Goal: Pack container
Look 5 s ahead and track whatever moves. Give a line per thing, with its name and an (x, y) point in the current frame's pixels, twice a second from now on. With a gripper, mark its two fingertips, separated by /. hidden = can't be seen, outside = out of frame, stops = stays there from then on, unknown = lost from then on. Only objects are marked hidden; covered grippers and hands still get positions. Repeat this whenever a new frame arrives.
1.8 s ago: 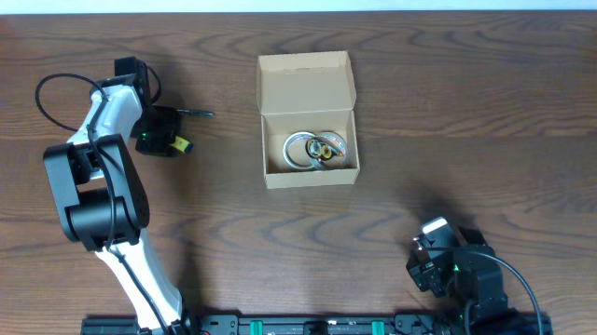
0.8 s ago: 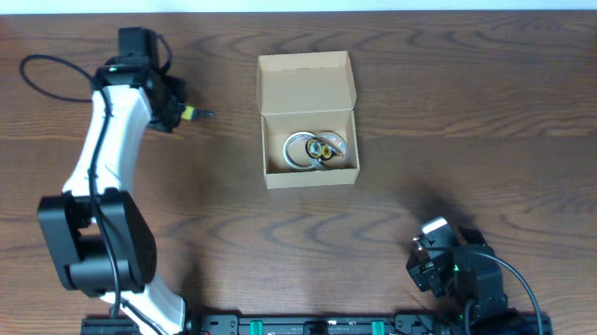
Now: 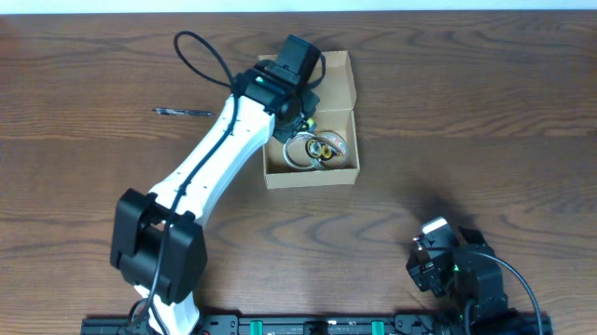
yellow highlighter: (292, 114) (292, 140) (290, 149) stops
dark pen: (184, 112) (184, 112) (184, 112) (184, 112) (184, 112) (184, 112) (184, 117) (184, 115) (185, 88) (232, 104) (280, 120)
robot's left gripper: (299, 118)/(305, 111) (299, 144)/(305, 136) (299, 143)/(311, 127) (204, 87)/(210, 58) (174, 122)/(174, 96) (180, 120)/(179, 98) (181, 125)/(181, 113) (182, 124)/(182, 122) (175, 80)/(175, 79) (275, 86)/(276, 85) (309, 119)/(310, 118)

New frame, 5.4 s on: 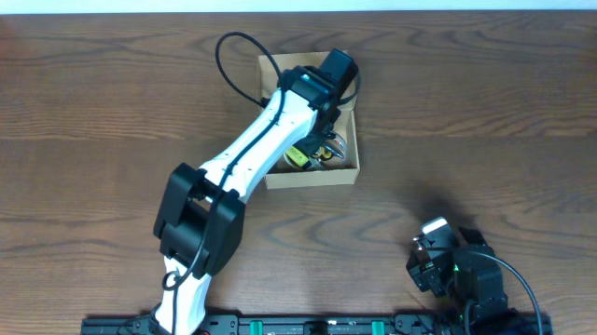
robot's left gripper: (319, 134)/(320, 132) (318, 138)/(319, 134) (315, 143)/(320, 126) (280, 136)/(296, 89) (228, 144)/(262, 105) (230, 147)/(267, 112) (214, 146)/(252, 112) (153, 129)/(195, 95) (132, 64)/(170, 24) (117, 51)/(151, 7) (152, 62)/(153, 60)
robot's right gripper: (414, 252)/(458, 230) (414, 252)/(458, 230) (414, 252)/(458, 230) (414, 252)/(458, 230) (414, 252)/(458, 230) (414, 252)/(458, 230) (405, 238)/(449, 215) (384, 217)/(426, 188) (355, 140)/(394, 114) (356, 119)/(395, 94) (413, 81)/(413, 81)

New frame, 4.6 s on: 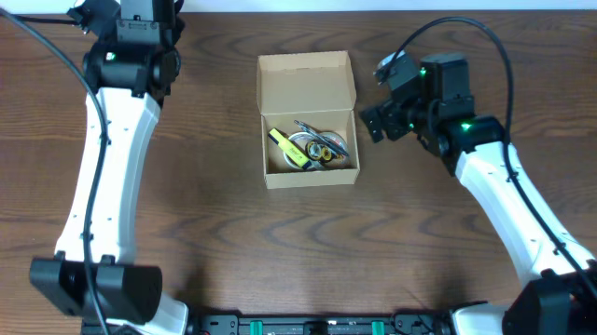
cardboard box with lid: (308, 120) (308, 120) (308, 120) (308, 120) (308, 120) (308, 120) (308, 115) (308, 116) (307, 123) (307, 138) (303, 144)
robot's left gripper: (118, 54)/(151, 12) (157, 69)/(158, 68) (184, 66)/(185, 65) (212, 75)/(213, 75) (246, 84)/(246, 84) (263, 93)/(263, 93) (270, 94)/(270, 93) (270, 89)/(270, 88) (271, 85)/(271, 85) (267, 88)/(268, 88) (259, 106)/(259, 105)
robot's right gripper: (362, 109)/(402, 85) (411, 83)/(411, 83) (385, 95)/(385, 95) (377, 90)/(377, 90) (358, 94)/(358, 94) (344, 88)/(344, 88) (339, 83)/(339, 83) (336, 80)/(336, 80) (335, 75)/(335, 75) (335, 81)/(335, 81) (324, 109)/(324, 109)

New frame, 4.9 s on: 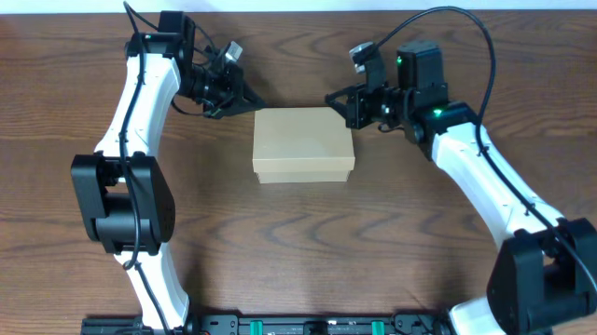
robot's left gripper: (263, 102)/(264, 102) (224, 94)/(225, 94) (204, 102)/(204, 102) (203, 101)/(204, 101) (160, 120)/(213, 111) (107, 202)/(176, 199) (124, 260)/(186, 261) (157, 208)/(207, 205) (137, 213)/(190, 207) (139, 224)/(190, 220) (146, 230)/(195, 227)
robot's right gripper: (326, 100)/(326, 100) (313, 131)/(313, 131) (310, 154)/(310, 154) (309, 154)/(309, 154) (327, 174)/(369, 142) (388, 239)/(434, 197) (408, 264)/(456, 219) stops

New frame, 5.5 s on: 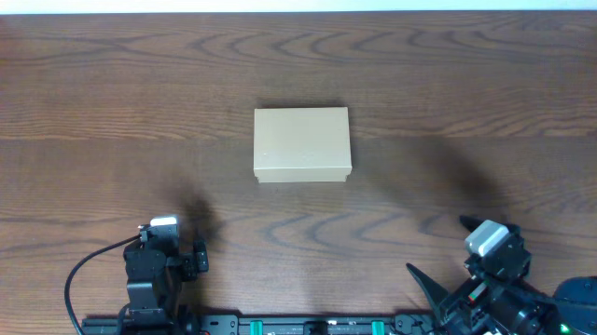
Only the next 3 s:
robot's right gripper: (408, 264)/(456, 219) (412, 251)/(464, 212) (421, 232)/(474, 214) (413, 231)/(461, 222) (410, 232)/(455, 229) stops

